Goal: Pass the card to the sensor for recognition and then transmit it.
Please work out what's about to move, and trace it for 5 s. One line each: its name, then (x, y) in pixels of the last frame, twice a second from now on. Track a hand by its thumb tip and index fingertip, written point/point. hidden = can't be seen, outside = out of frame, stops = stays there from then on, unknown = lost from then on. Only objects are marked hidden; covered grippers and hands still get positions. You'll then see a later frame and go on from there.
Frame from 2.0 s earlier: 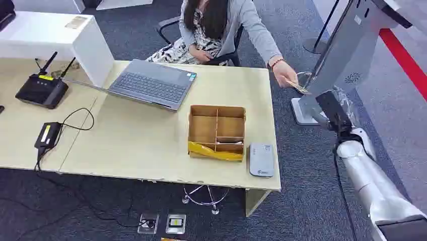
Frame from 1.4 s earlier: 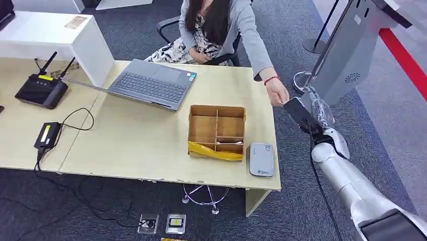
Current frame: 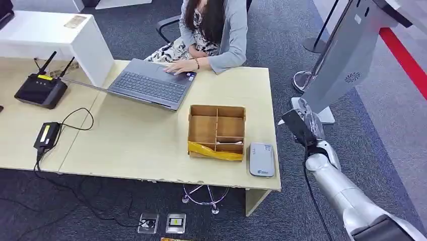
yellow printed card: (288, 119) (288, 137) (286, 145) (281, 148) (278, 152) (277, 160) (282, 161) (283, 157) (273, 155) (264, 155) (257, 155)
five-fingered robot hand: (292, 118)/(294, 111) (292, 136)/(294, 130) (290, 144)/(292, 137) (286, 146)/(289, 138) (283, 149)/(285, 141) (282, 158)/(285, 150) (286, 159)/(289, 153) (287, 156)/(289, 150) (277, 155)/(275, 150) (267, 155)/(263, 150) (260, 155)/(254, 150)

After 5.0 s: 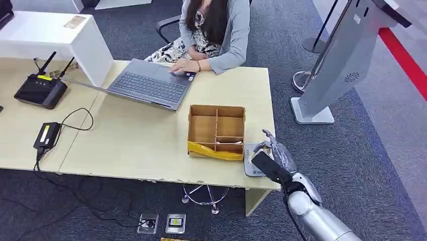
yellow printed card: (257, 155) (260, 148) (263, 142) (275, 146) (280, 152) (279, 151) (273, 150) (268, 148) (265, 147) (265, 148) (275, 125)
five-fingered robot hand: (260, 155)/(254, 150) (264, 147)/(260, 141) (267, 140)/(266, 132) (278, 143)/(280, 136) (283, 150)/(286, 144) (282, 148)/(285, 142) (277, 148)/(279, 141) (273, 146)/(274, 138) (270, 145)/(271, 138) (269, 146)/(271, 140) (276, 125)/(277, 118)
human hand on the right: (176, 73)/(170, 71) (208, 77)/(204, 79) (240, 81)/(238, 87) (254, 105)/(251, 109) (231, 95)/(230, 101) (227, 97)/(227, 102) (224, 98)/(224, 103) (223, 98)/(224, 103) (224, 98)/(224, 103) (224, 98)/(225, 103) (232, 97)/(232, 102)

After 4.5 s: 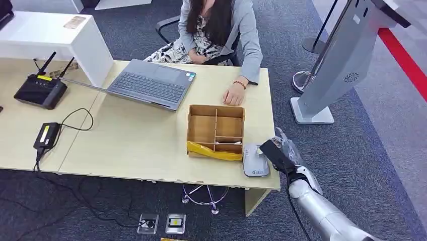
yellow printed card: (265, 148) (275, 125) (285, 101) (270, 85) (265, 94) (233, 90) (212, 87) (209, 87) hidden hidden hidden
five-fingered robot hand: (269, 146)/(271, 140) (276, 125)/(277, 118) (283, 104)/(284, 96) (269, 90)/(267, 79) (266, 99)/(262, 93) (267, 106)/(272, 91) (271, 110)/(281, 88) (273, 116)/(281, 87) (250, 142)/(258, 106) (240, 159)/(247, 124) (238, 170)/(245, 136)
human hand on the right: (224, 98)/(225, 103) (232, 97)/(232, 102) (239, 95)/(239, 101) (260, 83)/(266, 82) (258, 92)/(264, 92) (227, 77)/(227, 81) (208, 72)/(206, 77) (207, 79)/(205, 85) (202, 82)/(200, 87) stops

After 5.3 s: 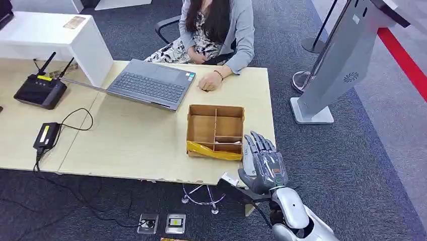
five-fingered robot hand: (239, 169)/(245, 136) (238, 167)/(242, 134) (233, 168)/(237, 133) (228, 169)/(233, 133) (227, 167)/(232, 131) (225, 161)/(229, 127) (222, 155)/(225, 122) (220, 153)/(222, 122) (218, 150)/(218, 125) (217, 140)/(220, 123) (214, 158)/(218, 140)

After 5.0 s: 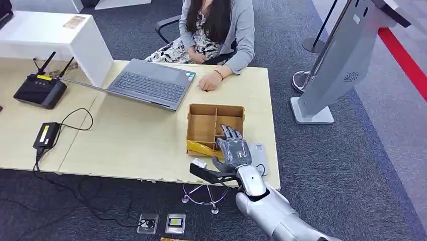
five-fingered robot hand: (214, 158)/(218, 140) (208, 148)/(218, 124) (204, 136)/(214, 112) (199, 137)/(210, 108) (209, 138)/(215, 107) (216, 139)/(221, 108) (219, 139)/(225, 107) (218, 137)/(224, 103) (222, 142)/(228, 107) (227, 149)/(232, 113) (229, 152)/(234, 116)

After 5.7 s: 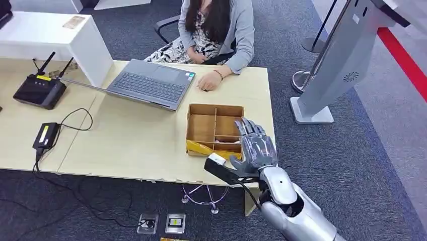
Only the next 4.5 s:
five-fingered robot hand: (232, 157)/(236, 121) (223, 155)/(226, 122) (216, 156)/(219, 124) (215, 155)/(218, 123) (218, 152)/(222, 121) (219, 153)/(222, 123) (222, 150)/(227, 119) (224, 143)/(229, 112) (224, 138)/(228, 113) (225, 136)/(226, 118)

